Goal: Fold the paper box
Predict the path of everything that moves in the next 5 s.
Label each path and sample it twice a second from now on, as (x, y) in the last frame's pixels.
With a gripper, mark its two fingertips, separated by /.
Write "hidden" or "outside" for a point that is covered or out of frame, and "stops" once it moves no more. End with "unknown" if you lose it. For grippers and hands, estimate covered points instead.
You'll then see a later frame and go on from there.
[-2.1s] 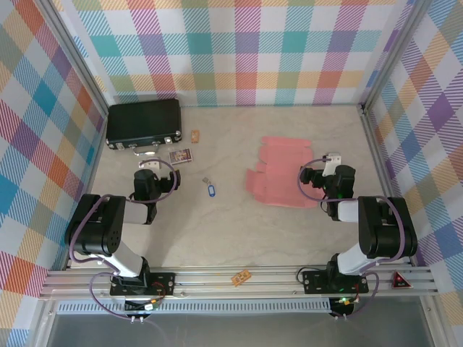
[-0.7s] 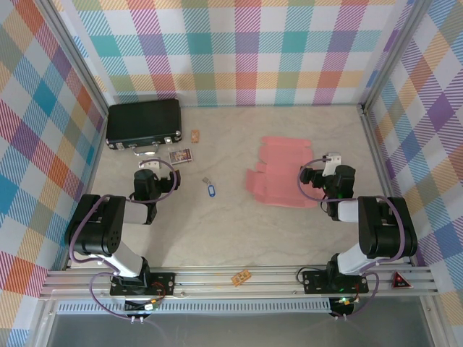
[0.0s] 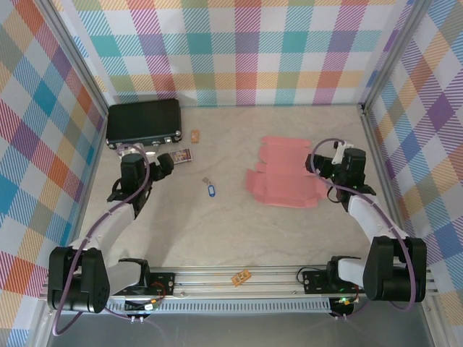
pink paper box: (286, 173) (286, 173) (286, 173) (286, 173) (287, 175) (286, 179) (286, 182) (290, 182) (285, 185) (274, 189) (271, 191)
robot's left gripper: (144, 168)/(166, 158) (209, 167)/(219, 165) (265, 179)/(265, 179) (257, 185)/(257, 185) (255, 178)/(255, 178) (254, 165)/(255, 165) (267, 185)/(267, 185) (268, 197)/(268, 197) (256, 184)/(257, 184) (257, 168)/(257, 168) (255, 164)/(260, 164)
robot's right gripper: (311, 157)/(335, 162) (295, 172)/(309, 176) (298, 178)/(303, 180) (291, 189)/(295, 191) (278, 198)/(280, 200) (268, 188)/(269, 188) (299, 162)/(300, 162) (299, 168)/(299, 168) (301, 185)/(301, 185) (282, 202)/(282, 202) (275, 190)/(275, 191)

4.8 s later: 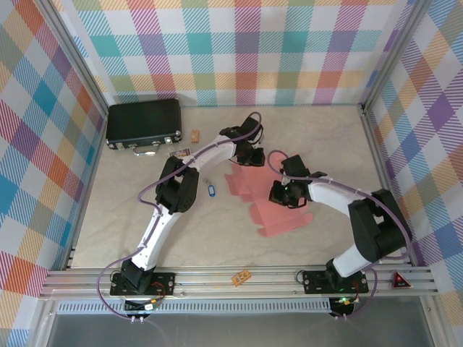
robot's left gripper: (257, 164)/(261, 164) (250, 173)/(252, 173) (253, 181)/(253, 181) (259, 176)/(261, 176) (245, 153)/(253, 153) (240, 144)/(251, 143) (242, 153)/(252, 151) (245, 155)/(252, 154) (249, 157)/(256, 156) (254, 157)/(260, 157) (255, 158)/(261, 158)
robot's right gripper: (271, 199)/(272, 199) (284, 194)/(284, 194) (282, 211)/(283, 211) (278, 211)/(278, 211) (277, 185)/(280, 186) (274, 190)/(277, 191) (274, 190)/(276, 191) (273, 190)/(276, 191) (272, 188)/(275, 189) stops

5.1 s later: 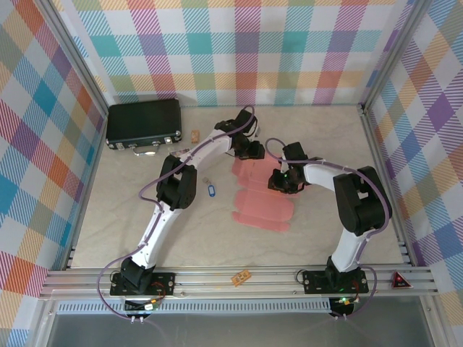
robot's left gripper: (254, 158)/(261, 158) (244, 151)/(255, 151) (259, 182)/(259, 182) (255, 187)/(255, 187) (256, 187)/(256, 187) (256, 187)/(256, 187) (256, 187)/(256, 187) (257, 187)/(257, 187) (251, 180)/(258, 180) (236, 179)/(247, 177) (236, 182)/(246, 181)
robot's right gripper: (270, 188)/(273, 189) (276, 170)/(282, 172) (299, 158)/(307, 161) (299, 155)/(308, 158) (299, 157)/(308, 160) (294, 157)/(303, 160) (287, 154)/(296, 158) (284, 152)/(293, 156) (287, 159)/(297, 162) (275, 188)/(282, 189) (273, 191)/(280, 193)

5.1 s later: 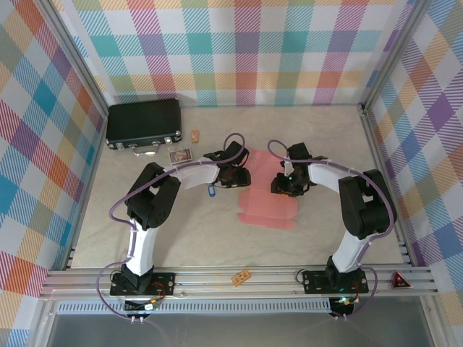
robot's left gripper: (238, 183)/(246, 182) (243, 182)/(250, 181) (252, 179)/(260, 179) (246, 179)/(256, 179) (263, 174)/(264, 174) (266, 187)/(266, 187) (266, 187)/(266, 187) (266, 187)/(266, 187) (266, 187)/(266, 187) (264, 187)/(264, 187) (262, 180)/(263, 181)
robot's right gripper: (273, 192)/(279, 193) (271, 192)/(278, 193) (271, 192)/(278, 193) (272, 185)/(279, 187) (294, 181)/(302, 184) (296, 187)/(304, 190) (294, 191)/(302, 194) (289, 188)/(294, 190) (284, 185)/(288, 187) (282, 183)/(287, 186) (285, 169)/(291, 171)

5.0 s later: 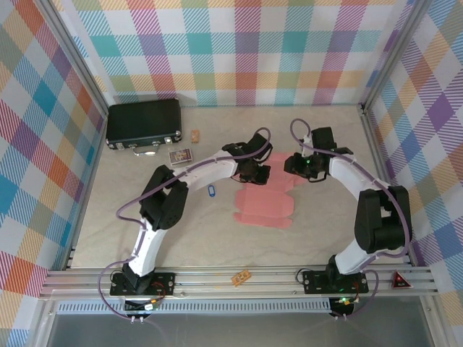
robot's left gripper: (262, 181)/(263, 181) (248, 201)/(248, 201) (241, 203)/(241, 203) (235, 198)/(235, 198) (239, 192)/(243, 192) (246, 201)/(246, 201) stops
robot's right gripper: (285, 169)/(291, 171) (273, 165)/(275, 165) (275, 172)/(278, 172) (281, 187)/(285, 188) (285, 159)/(295, 160) (288, 164)/(301, 162) (289, 171)/(300, 168) (285, 173)/(294, 171) (287, 171)/(293, 169) (289, 169)/(292, 169) (289, 167)/(290, 166)

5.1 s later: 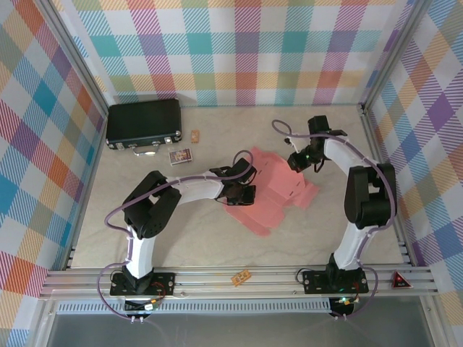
pink paper box: (268, 190) (267, 188) (266, 185) (265, 183) stops
robot's left gripper: (250, 202)/(250, 202) (247, 199)/(249, 199) (236, 201)/(237, 201) (243, 199)/(243, 199) (246, 196)/(246, 196) (242, 191)/(246, 190) (211, 167)/(216, 166) (212, 156)/(216, 155) (219, 161)/(224, 160) (225, 171)/(229, 171) (230, 166)/(234, 166)
robot's right gripper: (289, 166)/(290, 166) (285, 161)/(285, 161) (276, 159)/(276, 159) (268, 161)/(268, 161) stops

